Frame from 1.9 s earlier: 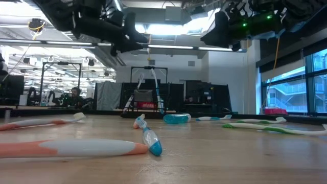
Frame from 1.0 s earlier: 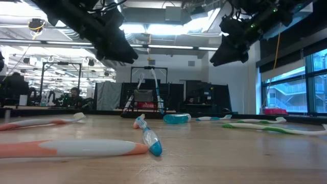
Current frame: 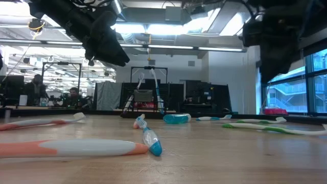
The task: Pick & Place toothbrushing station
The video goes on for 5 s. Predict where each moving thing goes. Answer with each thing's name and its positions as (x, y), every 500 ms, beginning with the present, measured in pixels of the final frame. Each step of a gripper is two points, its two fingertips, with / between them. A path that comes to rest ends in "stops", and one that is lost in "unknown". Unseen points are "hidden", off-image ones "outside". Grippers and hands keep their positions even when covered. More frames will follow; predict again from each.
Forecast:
green and white toothbrush: (277, 129) (277, 129) (277, 129) (277, 129) (277, 129) (276, 129) (275, 129) (272, 128) (246, 102) (202, 66) (184, 76)
robot's left gripper: (125, 65)/(128, 61) (124, 64)/(128, 61) (125, 64)/(129, 61) (125, 64)/(129, 61) (124, 64)/(128, 61) (124, 64)/(128, 61) (124, 64)/(128, 61) (124, 64)/(128, 61) (127, 62)/(131, 56) (140, 54)/(143, 43) (152, 62)/(154, 49)
robot's right gripper: (265, 75)/(264, 83) (295, 71)/(289, 81) (318, 78)/(305, 85) (322, 102)/(313, 103) outside/(321, 120) outside outside outside/(326, 139) (298, 113)/(297, 113) (241, 78)/(240, 78) (228, 93)/(227, 93)

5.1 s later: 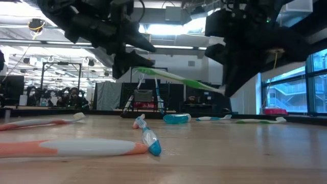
green and white toothbrush: (182, 80) (161, 68) (153, 61) (145, 53) (141, 58) (142, 64) (146, 66) (151, 68) (150, 53) (144, 54) (137, 55)
robot's left gripper: (153, 64)/(155, 51) (165, 68)/(168, 53) (165, 69)/(168, 54) (164, 68)/(168, 53) (165, 63)/(166, 56) (165, 62)/(166, 60) (168, 67)/(169, 65) (170, 57)/(170, 56) (162, 41)/(163, 39) (148, 45)/(149, 45) (140, 50)/(141, 50)
robot's right gripper: (225, 96)/(223, 95) (200, 86)/(198, 85) (185, 72)/(183, 70) (172, 58)/(170, 56) (173, 58)/(171, 56) (173, 61)/(168, 53) (178, 53)/(173, 39) (197, 45)/(195, 35) (211, 60)/(208, 55) (230, 92)/(227, 86) (236, 102)/(236, 96)

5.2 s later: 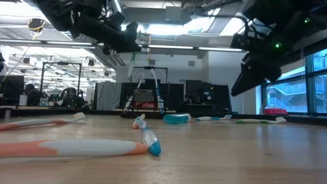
green and white toothbrush: (134, 55) (135, 63) (135, 71) (134, 78) (133, 85) (133, 88) stops
robot's left gripper: (140, 50)/(140, 50) (143, 55)/(144, 54) (141, 63)/(142, 63) (139, 74)/(140, 73) (138, 77)/(139, 77) (137, 80)/(138, 79) (135, 81)/(138, 80) (134, 80)/(140, 79) (128, 71)/(136, 69) (127, 61)/(133, 58) (126, 58)/(131, 54)
robot's right gripper: (232, 95)/(232, 91) (226, 89)/(227, 87) (227, 89)/(227, 87) (227, 89)/(227, 87) (227, 89)/(227, 87) (227, 89)/(227, 87) (227, 89)/(227, 87) (227, 90)/(227, 88) (228, 89)/(227, 89) (224, 87)/(224, 86) (219, 61)/(219, 60)

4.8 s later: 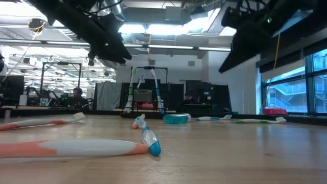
robot's left gripper: (125, 62)/(131, 58) (122, 54)/(126, 48) (114, 69)/(117, 63) (117, 75)/(122, 70) (123, 64)/(128, 57) stops
robot's right gripper: (220, 71)/(220, 71) (215, 52)/(214, 52) (207, 59)/(212, 63) (196, 86)/(204, 91) (186, 99)/(196, 107) (175, 92)/(184, 101) (159, 100)/(169, 110) (160, 102)/(170, 111) (168, 109)/(178, 116) (177, 93)/(182, 100) (185, 96)/(180, 93)

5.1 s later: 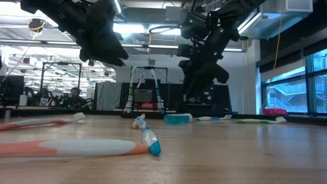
small teal mouthwash bottle: (178, 119) (178, 119) (176, 119) (176, 118) (177, 116) (180, 106) (192, 82) (206, 79) (202, 78) (193, 76) (178, 60)
robot's left gripper: (122, 64)/(127, 58) (122, 64)/(127, 58) (122, 64)/(127, 58) (122, 64)/(127, 59) (122, 64)/(127, 59) (123, 64)/(126, 59) (123, 68)/(126, 64) (123, 70)/(126, 67) (123, 72)/(125, 69) (124, 71)/(126, 68) (138, 68)/(137, 70)
robot's right gripper: (187, 98)/(182, 95) (192, 111)/(184, 106) (190, 121)/(182, 116) (191, 123)/(188, 121) (193, 122)/(191, 121) (199, 110)/(197, 111) (210, 84)/(208, 85) (225, 78)/(222, 79) (250, 102)/(247, 102) (218, 88)/(217, 90) (194, 64)/(196, 71)

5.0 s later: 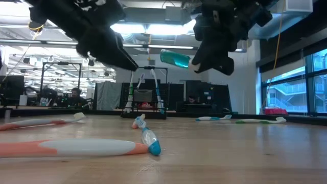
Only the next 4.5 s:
small teal mouthwash bottle: (178, 60) (179, 61) (176, 60) (170, 58) (167, 58) (164, 60) (163, 60) (158, 47) (142, 32) (133, 19)
robot's left gripper: (138, 68)/(137, 70) (156, 50)/(153, 59) (165, 43)/(162, 52) (164, 52)/(160, 61) (163, 54)/(160, 62) (160, 61)/(158, 65) (159, 61)/(157, 64) (155, 47)/(154, 48) (138, 33)/(138, 30) (131, 21)/(131, 17)
robot's right gripper: (194, 64)/(196, 71) (196, 64)/(198, 71) (194, 71)/(197, 78) (187, 63)/(190, 71) (181, 57)/(183, 65) (181, 57)/(183, 66) (179, 53)/(181, 65) (192, 12)/(189, 34) outside/(194, 16) (173, 28)/(173, 33)

